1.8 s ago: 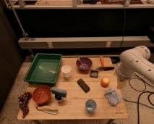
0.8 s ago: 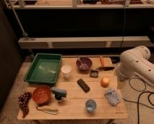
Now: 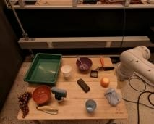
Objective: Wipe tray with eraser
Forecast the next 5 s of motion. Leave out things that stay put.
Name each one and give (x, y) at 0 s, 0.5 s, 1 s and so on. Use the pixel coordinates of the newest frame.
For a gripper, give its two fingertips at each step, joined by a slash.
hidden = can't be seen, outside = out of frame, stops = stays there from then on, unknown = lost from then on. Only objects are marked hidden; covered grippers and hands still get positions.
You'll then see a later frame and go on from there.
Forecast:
robot's right gripper: (118, 88)/(115, 73) (118, 87)/(115, 73) (102, 79)/(101, 66) (93, 79)/(94, 66) (91, 82)/(92, 69) (91, 83)/(92, 74) (87, 92)/(88, 77) (84, 93)/(85, 78) (81, 91)/(83, 77) (81, 90)/(83, 77) (81, 88)/(82, 81)

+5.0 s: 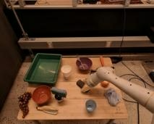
dark rectangular eraser: (83, 86) (81, 82) (76, 75) (64, 69) (60, 69) (56, 66) (47, 62) (41, 65) (43, 70) (44, 71) (45, 72)
robot's right gripper: (81, 88)/(82, 81) (81, 83)/(81, 82) (76, 72)/(76, 71) (61, 67)/(61, 66) (60, 67)/(60, 66) (59, 66)/(59, 65) (45, 60)/(45, 59) (39, 63)/(39, 62) (41, 69)/(41, 68) (41, 72)/(41, 72) (44, 71)/(44, 70)

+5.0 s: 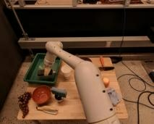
dark rectangular eraser: (45, 72) (44, 69) (43, 65) (43, 69) (44, 72) (45, 70) (42, 67) (37, 70) (41, 75) (46, 73) (45, 71)
robot's right gripper: (44, 71)/(44, 70) (46, 65)/(46, 64) (42, 63)/(42, 62) (41, 67)/(41, 67) (42, 73)/(42, 72) (45, 68)/(45, 67) (43, 65)/(42, 64) (35, 69)/(35, 68) (38, 74)/(38, 74) (45, 73)/(44, 72) (46, 68)/(46, 67)

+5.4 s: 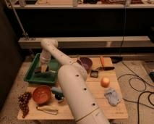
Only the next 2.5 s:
dark rectangular eraser: (42, 70) (43, 70) (45, 70) (47, 70) (43, 73) (39, 75)
robot's right gripper: (41, 68)/(40, 68) (36, 74)/(36, 74) (43, 75)/(42, 75) (46, 69)/(46, 69) (40, 68)/(40, 68) (38, 74)/(38, 73)

